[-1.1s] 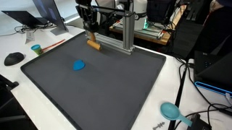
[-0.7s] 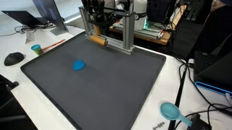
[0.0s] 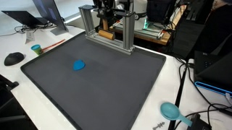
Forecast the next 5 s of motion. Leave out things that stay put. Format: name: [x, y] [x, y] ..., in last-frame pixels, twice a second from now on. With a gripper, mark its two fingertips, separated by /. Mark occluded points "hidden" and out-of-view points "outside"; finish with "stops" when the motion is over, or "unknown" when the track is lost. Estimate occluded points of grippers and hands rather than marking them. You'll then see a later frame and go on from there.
wooden roller with black grip block: [105, 25] [107, 21] [108, 21] [110, 22] [113, 21] [115, 20] stops
gripper: [101, 14]/[107, 16] [103, 9]/[109, 11] [104, 10]/[110, 12] [105, 10]/[111, 12] [108, 11]/[114, 12] [111, 9]/[117, 11] [112, 9]/[118, 10] [111, 7]/[121, 9] [110, 4]/[122, 6] outside outside

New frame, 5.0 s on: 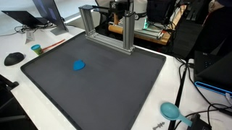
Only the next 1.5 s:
gripper: outside outside [75, 5]/[88, 10] [67, 11]/[80, 16]

